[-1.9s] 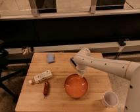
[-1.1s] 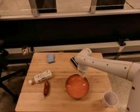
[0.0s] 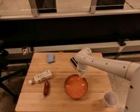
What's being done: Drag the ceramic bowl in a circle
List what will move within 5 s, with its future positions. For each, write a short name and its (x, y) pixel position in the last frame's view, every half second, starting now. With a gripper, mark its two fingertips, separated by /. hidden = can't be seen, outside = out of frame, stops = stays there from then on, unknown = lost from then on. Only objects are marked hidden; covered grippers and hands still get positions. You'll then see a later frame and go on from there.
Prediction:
orange ceramic bowl: (76, 87) (74, 87) (69, 86) (66, 81) (66, 76) (70, 71) (76, 67) (83, 68) (86, 72) (86, 76) (84, 80)
robot's right gripper: (82, 82)/(82, 83) (80, 82)/(80, 83) (75, 81)/(74, 82) (72, 77)/(72, 77) (71, 72)/(71, 72) (75, 67)/(75, 68) (83, 64)/(82, 65) (90, 65)/(89, 66) (93, 69)/(92, 69) (93, 72)/(93, 72) (91, 76)/(91, 77)

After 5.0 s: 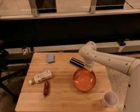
orange ceramic bowl: (84, 80) (82, 85) (76, 89) (71, 91) (66, 92) (62, 90) (60, 87) (59, 82) (60, 77) (64, 73) (70, 72)
robot's right gripper: (91, 76)/(91, 77) (88, 81)/(88, 81) (83, 84)/(82, 85) (77, 85)/(76, 86) (71, 85)/(70, 86) (67, 83)/(66, 84) (64, 80)/(64, 81) (63, 76)/(62, 77) (63, 72)/(63, 73) (69, 69)/(69, 69) (75, 68)/(74, 68)

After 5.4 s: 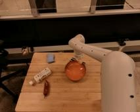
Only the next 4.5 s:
orange ceramic bowl: (75, 71) (79, 73) (80, 76) (80, 78) (80, 81) (79, 85) (77, 89) (73, 90) (71, 90) (71, 90)
robot's right gripper: (82, 68)/(81, 69) (86, 70)/(86, 71) (87, 72)/(87, 73) (87, 75)/(87, 75) (87, 78)/(87, 79) (86, 81)/(85, 82) (82, 84)/(82, 85) (77, 85)/(77, 86) (76, 84)/(75, 85) (76, 83)/(75, 84)

